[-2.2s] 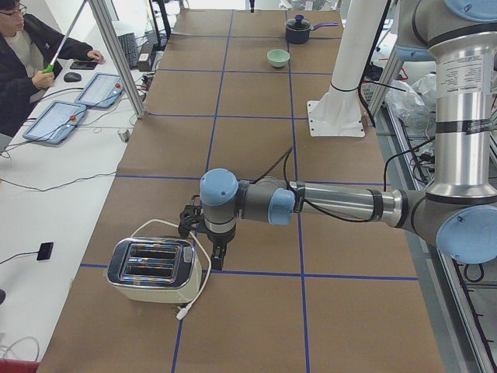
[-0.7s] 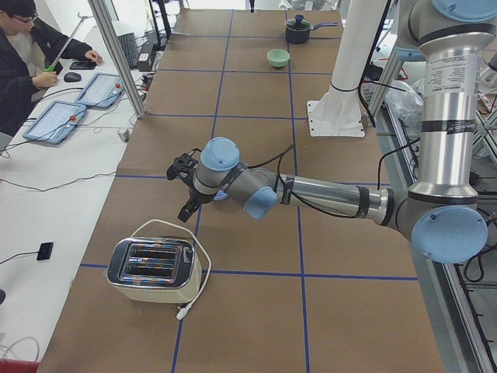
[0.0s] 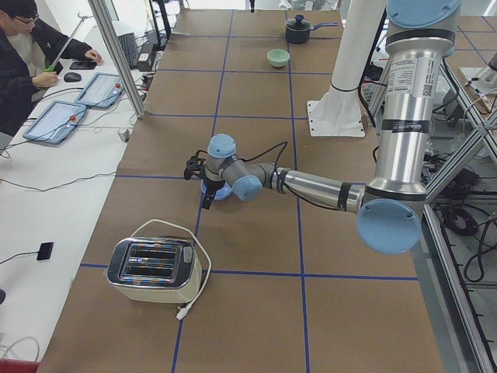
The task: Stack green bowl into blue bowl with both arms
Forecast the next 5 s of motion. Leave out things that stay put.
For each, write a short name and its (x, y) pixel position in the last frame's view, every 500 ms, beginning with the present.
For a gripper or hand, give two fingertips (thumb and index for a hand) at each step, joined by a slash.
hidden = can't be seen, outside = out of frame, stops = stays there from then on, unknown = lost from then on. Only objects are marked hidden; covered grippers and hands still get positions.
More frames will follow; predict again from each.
blue bowl: (217, 189) (217, 189) (217, 177) (218, 159) (219, 142) (227, 128) (238, 115) hidden hidden hidden hidden
robot's left gripper: (206, 208)/(214, 189) (207, 203)/(213, 190) (211, 198)/(211, 197) (213, 168)/(214, 167) (215, 150)/(215, 149) (231, 127)/(231, 127) (239, 119)/(239, 118) (239, 120)/(241, 115) (224, 121)/(230, 108) (198, 148)/(210, 133) (179, 192)/(196, 174)
robot's right gripper: (251, 14)/(251, 7) (251, 13)/(251, 7) (251, 13)/(250, 7) (250, 13)/(250, 7) (245, 12)/(243, 5) (243, 11)/(241, 4) (241, 10)/(240, 4) (241, 11)/(240, 5) (244, 13)/(244, 8) (256, 22)/(256, 16) (266, 30)/(264, 24)

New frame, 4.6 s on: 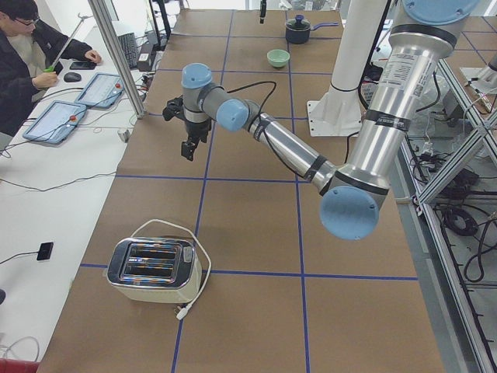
green bowl: (278, 58) (278, 58) (278, 58) (277, 58) (276, 58) (271, 60) (256, 66) (241, 72) (240, 89) (242, 104) (242, 105)
hand on the left: (54, 73)/(57, 76) (54, 73)/(57, 76) (52, 71)/(57, 76) (51, 71)/(57, 77) (49, 75)/(55, 79) (47, 78)/(52, 81) (41, 79)/(47, 83) (36, 81)/(42, 85) (34, 82)/(39, 87) (33, 83)/(38, 88) outside
robot's left gripper: (191, 159)/(204, 143) (178, 203)/(197, 184) (185, 227)/(203, 205) (189, 232)/(207, 209) (191, 234)/(209, 211) (202, 246)/(217, 222) (217, 255)/(226, 228) (219, 257)/(228, 230) (221, 260)/(229, 233) stops
robot's right gripper: (260, 24)/(259, 18) (267, 32)/(265, 26) (269, 46)/(267, 39) (270, 53)/(269, 48) (272, 54)/(272, 53) (268, 50)/(268, 50) (252, 47)/(252, 47) (240, 63)/(240, 63) (240, 87)/(241, 86) (243, 97)/(243, 97) (243, 100)/(244, 99)

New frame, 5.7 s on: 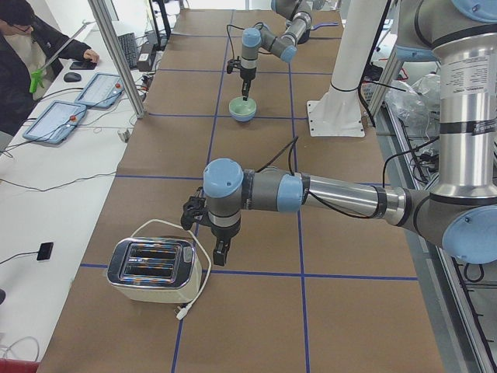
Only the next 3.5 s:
robot's left gripper: (222, 261)/(230, 234) (223, 262)/(230, 235) (223, 264)/(230, 236) (228, 275)/(234, 246) stops
robot's right gripper: (243, 100)/(243, 99) (223, 84)/(227, 76) (208, 45)/(211, 38) (227, 24)/(229, 17) (245, 12)/(246, 4) (249, 10)/(249, 2) stops

